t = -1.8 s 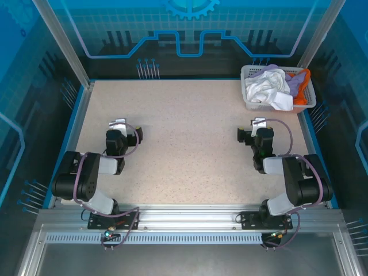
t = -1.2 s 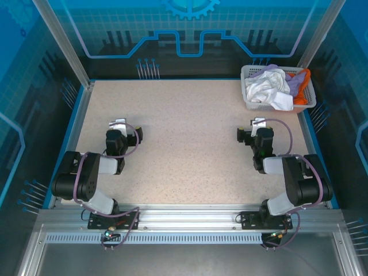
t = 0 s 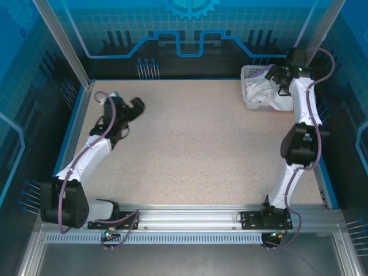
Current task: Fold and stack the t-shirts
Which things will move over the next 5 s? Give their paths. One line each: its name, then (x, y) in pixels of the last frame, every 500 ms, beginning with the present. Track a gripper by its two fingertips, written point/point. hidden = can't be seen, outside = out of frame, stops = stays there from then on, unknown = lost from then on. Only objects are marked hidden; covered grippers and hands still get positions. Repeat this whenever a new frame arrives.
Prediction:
white t-shirt with black print: (268, 89) (268, 90) (242, 104) (216, 119) (190, 133) (190, 133) (190, 130) (187, 108) (177, 93) (181, 99) (187, 127)
robot's left gripper: (122, 114)/(138, 103) (146, 132)/(165, 127) (146, 114)/(166, 108) (109, 112)/(132, 102) (127, 148)/(146, 137) (146, 160)/(158, 147) (150, 148)/(151, 148) (140, 85)/(140, 85) (124, 45)/(124, 45) (123, 59)/(123, 58) (101, 111)/(114, 100)
robot's right gripper: (271, 77)/(288, 89) (271, 97)/(273, 99) (266, 48)/(266, 48) (193, 53)/(194, 53) (204, 107)/(224, 112) (201, 148)/(214, 151) (196, 155)/(198, 155) (213, 100)/(213, 100) (231, 65)/(231, 65) (231, 65)/(231, 65) (224, 99)/(233, 104)

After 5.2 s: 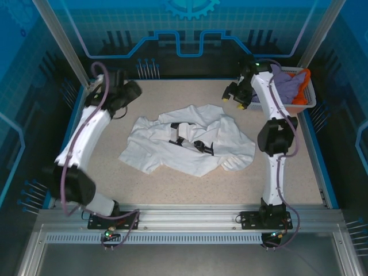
white t-shirt with black print: (188, 141) (188, 141) (188, 141) (186, 139) (178, 133) stops
robot's left gripper: (122, 99)/(135, 90) (182, 107)/(197, 106) (188, 107)/(197, 109) (172, 91)/(173, 91) (110, 78)/(127, 70) (134, 122)/(148, 116) (138, 154)/(149, 149) (135, 161)/(143, 155) (132, 160)/(140, 154) stops
robot's right gripper: (225, 102)/(236, 107) (227, 150)/(239, 155) (230, 150)/(242, 155) (229, 145)/(241, 149) (215, 124)/(227, 128) (205, 129)/(213, 130) (205, 129)/(211, 130) (205, 127)/(209, 128) (207, 127)/(209, 128) (208, 127)/(211, 127) (210, 126)/(211, 127)

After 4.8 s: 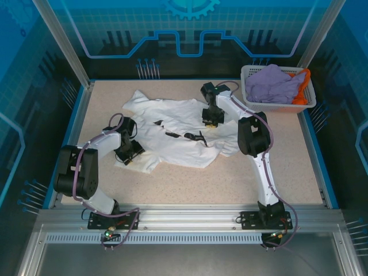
white t-shirt with black print: (177, 132) (177, 132) (178, 131) (178, 131) (178, 131) (179, 130) (180, 129) (180, 129) (180, 129) (178, 122) (178, 122)
robot's left gripper: (131, 161)/(140, 154) (132, 160)/(138, 155) (128, 160)/(137, 154) (136, 151)/(149, 144) (127, 175)/(138, 164) (128, 175)/(133, 170) (131, 149)/(132, 149) (131, 150)/(131, 150) (130, 147)/(130, 147) (128, 138)/(128, 138) (132, 139)/(133, 139)
robot's right gripper: (209, 127)/(211, 127) (216, 114)/(216, 114) (233, 83)/(243, 89) (229, 98)/(241, 104) (230, 159)/(240, 166) (226, 152)/(229, 154) (232, 139)/(234, 140) (225, 155)/(230, 158) (228, 152)/(228, 152) (233, 113)/(236, 116) (236, 127)/(241, 133)

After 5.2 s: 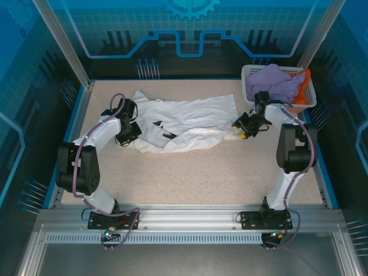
white t-shirt with black print: (178, 122) (178, 122) (178, 122) (179, 128) (181, 148) (179, 152) (174, 150) (170, 148) (168, 145) stops
robot's left gripper: (133, 139)/(133, 139) (133, 139)/(134, 139) (134, 138)/(134, 138) (135, 151)/(136, 151) (117, 184)/(130, 175) (131, 140)/(135, 138) (138, 133)/(139, 132) (116, 137)/(117, 136) (102, 138)/(107, 133) (121, 103)/(135, 92) (130, 102)/(136, 98)
robot's right gripper: (233, 130)/(238, 135) (229, 129)/(233, 133) (231, 131)/(231, 131) (239, 143)/(239, 143) (248, 183)/(255, 187) (231, 126)/(236, 128) (208, 110)/(213, 112) (212, 103)/(216, 106) (209, 94)/(216, 99) (208, 99)/(217, 102) (208, 114)/(216, 117)

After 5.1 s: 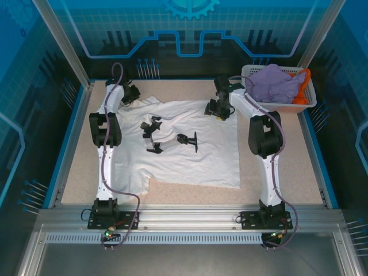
white t-shirt with black print: (168, 145) (168, 142) (168, 142) (169, 142) (171, 140) (173, 139) stops
robot's left gripper: (134, 99)/(136, 99) (142, 70)/(147, 67) (126, 87)/(134, 82) (127, 116)/(132, 112) (116, 114)/(122, 108) (117, 106)/(130, 94) (122, 178)/(134, 168) (120, 197)/(131, 187) (120, 201)/(128, 193) (117, 200)/(125, 192) (124, 198)/(132, 190)
robot's right gripper: (208, 115)/(216, 118) (211, 120)/(220, 123) (213, 115)/(222, 119) (214, 107)/(222, 110) (219, 100)/(229, 105) (211, 98)/(226, 105) (240, 169)/(250, 176) (239, 179)/(247, 185) (237, 179)/(244, 185) (239, 180)/(244, 183) (240, 180)/(243, 182)

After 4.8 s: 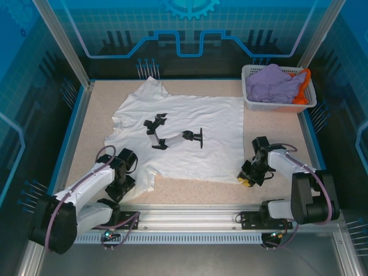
white t-shirt with black print: (174, 139) (174, 139) (174, 135) (174, 129) (175, 124) (175, 123) (175, 122) (174, 123) (174, 137) (179, 142) (179, 143)
robot's left gripper: (120, 199)/(127, 191) (128, 198)/(133, 192) (129, 190)/(130, 190) (133, 159)/(134, 159) (139, 125)/(139, 125) (132, 116)/(142, 111) (130, 135)/(135, 132) (129, 142)/(134, 139) (126, 161)/(131, 156) (123, 165)/(131, 158) (133, 176)/(136, 173)
robot's right gripper: (240, 180)/(243, 183) (239, 180)/(242, 182) (243, 177)/(243, 177) (243, 154)/(243, 154) (241, 139)/(241, 139) (241, 135)/(248, 142) (233, 134)/(239, 138) (228, 149)/(234, 154) (234, 161)/(242, 168) (237, 160)/(247, 168) (226, 169)/(235, 173)

